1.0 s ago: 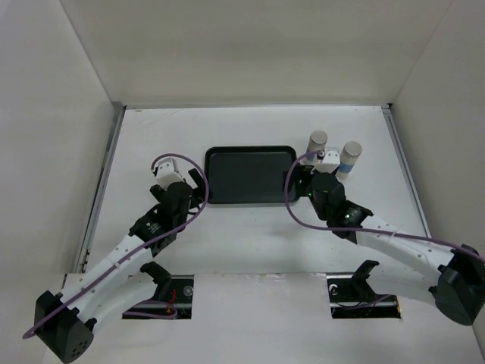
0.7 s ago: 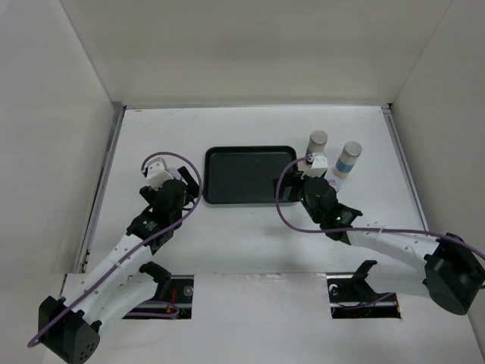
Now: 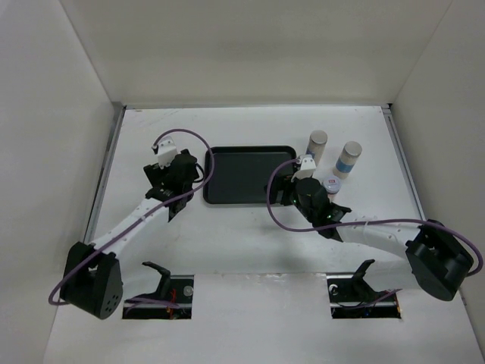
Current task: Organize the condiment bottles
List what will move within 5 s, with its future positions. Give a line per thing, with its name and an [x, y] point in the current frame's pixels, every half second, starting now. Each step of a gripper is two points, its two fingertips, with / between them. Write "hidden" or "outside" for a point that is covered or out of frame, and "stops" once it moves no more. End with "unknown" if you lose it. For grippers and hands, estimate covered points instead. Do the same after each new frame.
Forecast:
tall white bottle with blue label: [315, 148] [315, 148] [315, 148] [315, 148] [315, 148] [315, 148] [315, 148] [312, 146] [290, 141] [259, 149] [260, 152]
robot's left gripper: [159, 178]/[184, 168] [160, 179]/[180, 170] [163, 174]/[179, 166] [207, 145]/[224, 141] [212, 151]/[234, 146] [200, 157]/[207, 155] [204, 187]/[210, 185] [206, 186]/[214, 183] [202, 186]/[210, 183] stops
robot's right gripper: [264, 186]/[285, 184] [262, 187]/[282, 184] [263, 185]/[283, 183] [269, 183]/[289, 182] [270, 181]/[292, 180] [293, 166]/[299, 167] [304, 133]/[328, 140] [311, 134]/[327, 138] [284, 123]/[302, 125] [251, 138]/[268, 137] [284, 142]/[310, 145]

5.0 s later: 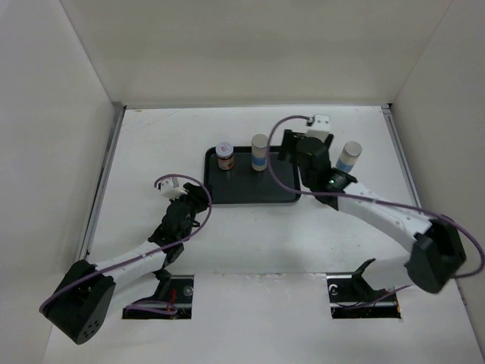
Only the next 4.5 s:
tall white bottle with blue label: [347, 159] [347, 159] [347, 159] [347, 159] [347, 159] hidden [345, 158] [310, 153] [294, 156] [286, 158]
robot's left gripper: [202, 187]/[209, 184] [203, 188]/[210, 185] [202, 187]/[210, 184] [200, 187]/[207, 184] [198, 187]/[206, 183] [198, 188]/[207, 184] [198, 190]/[207, 185] [198, 191]/[208, 186] [194, 193]/[212, 184] [190, 191]/[211, 180]
robot's right gripper: [284, 142]/[310, 145] [316, 179]/[341, 186] [318, 180]/[336, 185] [256, 166]/[274, 165] [235, 171]/[260, 167] [341, 145]/[365, 157] [341, 148]/[358, 154] [293, 139]/[310, 141] [274, 148]/[298, 147] [301, 153]/[327, 158]

